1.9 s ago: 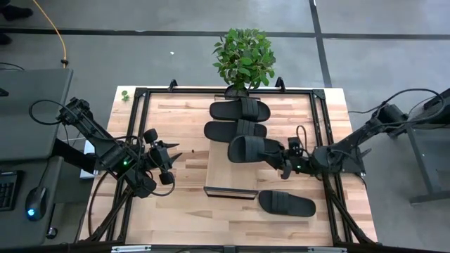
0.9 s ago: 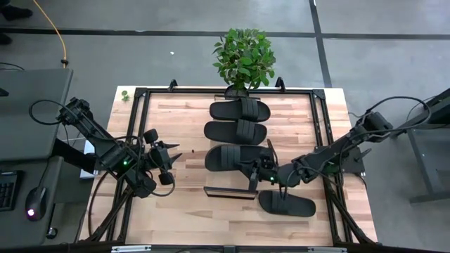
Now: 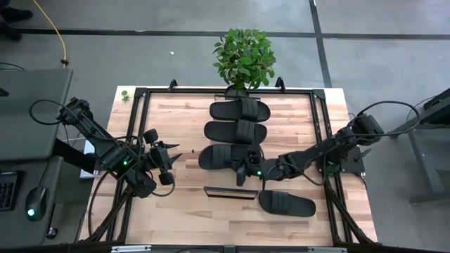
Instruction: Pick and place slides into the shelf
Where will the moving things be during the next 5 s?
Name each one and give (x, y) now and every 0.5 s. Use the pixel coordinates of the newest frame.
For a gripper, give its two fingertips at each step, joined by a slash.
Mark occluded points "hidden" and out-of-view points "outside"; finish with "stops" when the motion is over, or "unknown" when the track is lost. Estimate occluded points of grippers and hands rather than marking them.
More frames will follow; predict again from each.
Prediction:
black slide sandal: (231, 157) (231, 154) (232, 151) (232, 150) (232, 150) (232, 150) (232, 150) (234, 146) (236, 143) stops
black slide sandal: (240, 110) (240, 108) (240, 106) (240, 105) (240, 105) (240, 105) (240, 105) (242, 103) stops
black slide sandal: (236, 131) (236, 129) (236, 127) (236, 126) (236, 126) (236, 126) (236, 126) (238, 123) (240, 121) stops
wooden shelf with black frame: (233, 148) (235, 145) (236, 143) (236, 142) (236, 142) (236, 142) (236, 142) (239, 140) (241, 138) stops
robot's right gripper: (225, 162)/(225, 162) (226, 155)/(226, 155) (225, 155)/(228, 152) (225, 156)/(229, 151) (230, 154)/(235, 147) (230, 159)/(234, 151) (227, 173)/(229, 164) (223, 169)/(226, 160) (227, 160)/(230, 152) (227, 158)/(231, 149) (224, 164)/(227, 155)

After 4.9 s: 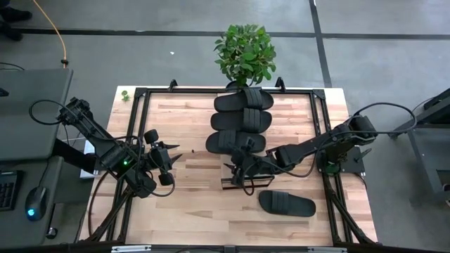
black slide sandal: (244, 100) (244, 100) (244, 100) (244, 100) (244, 100) (244, 100) (247, 102) (255, 105) stops
robot's right gripper: (224, 164)/(227, 155) (228, 163)/(231, 154) (230, 162)/(233, 153) (223, 164)/(225, 154) (235, 180)/(237, 170) (239, 184)/(240, 174) (236, 181)/(237, 178) (233, 181)/(233, 180) stops

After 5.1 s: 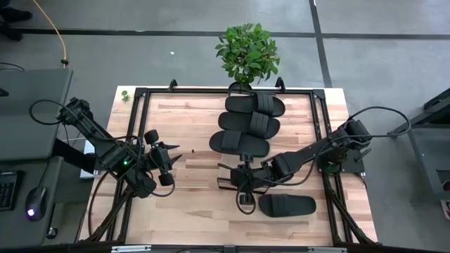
robot's right gripper: (232, 184)/(232, 177) (232, 181)/(232, 180) (232, 181)/(232, 180) (232, 180)/(232, 180) (231, 181)/(231, 180) (231, 185)/(230, 177) (234, 180)/(235, 170) (253, 191)/(255, 182) (270, 195)/(274, 186) (279, 199)/(285, 191) (289, 203)/(295, 196)

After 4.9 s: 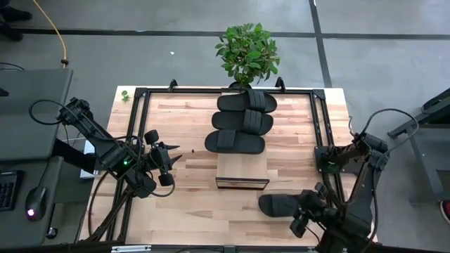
black slide sandal: (287, 205) (287, 205) (286, 205) (285, 204) (285, 204) (284, 204) (282, 204) (275, 203) (266, 195) (260, 178) (256, 161)
robot's right gripper: (287, 204)/(292, 196) (292, 204)/(297, 198) (287, 203)/(291, 198) (281, 207)/(285, 202) (275, 205)/(279, 201) (277, 204)/(277, 203) (275, 207)/(275, 206) (269, 208)/(269, 208) (258, 207)/(258, 207) (253, 182)/(253, 181) (248, 164)/(248, 163)

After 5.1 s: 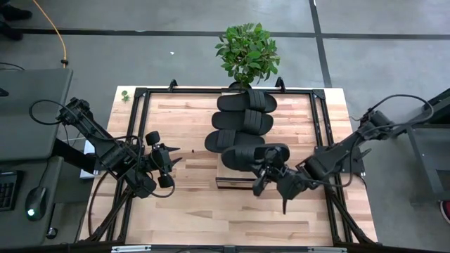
black slide sandal: (255, 157) (244, 160) (243, 162) stops
robot's right gripper: (245, 163)/(246, 162) (234, 166)/(234, 165) (232, 168)/(232, 168) (233, 170)/(233, 169) (232, 170)/(236, 165) (227, 170)/(233, 162) (226, 172)/(232, 164) (230, 172)/(236, 164) (232, 172)/(238, 163) (231, 172)/(237, 163) (237, 167)/(242, 157)

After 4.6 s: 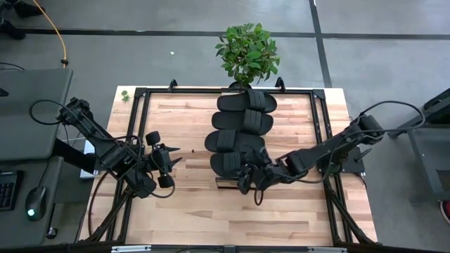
robot's left gripper: (180, 149)/(182, 156) (180, 149)/(182, 156) (180, 149)/(182, 156) (181, 149)/(183, 156) (182, 145)/(185, 152) (182, 143)/(185, 150) (174, 135)/(177, 142) (173, 148)/(173, 155) (178, 140)/(178, 147) (183, 134)/(183, 141) (183, 134)/(183, 141)
robot's right gripper: (232, 171)/(237, 162) (238, 166)/(243, 156) (240, 165)/(244, 154) (245, 157)/(248, 145) (262, 151)/(264, 139) (275, 165)/(273, 150) (276, 149)/(274, 136) (274, 148)/(273, 135) (274, 148)/(273, 135) (274, 147)/(273, 134) (272, 141)/(271, 129)

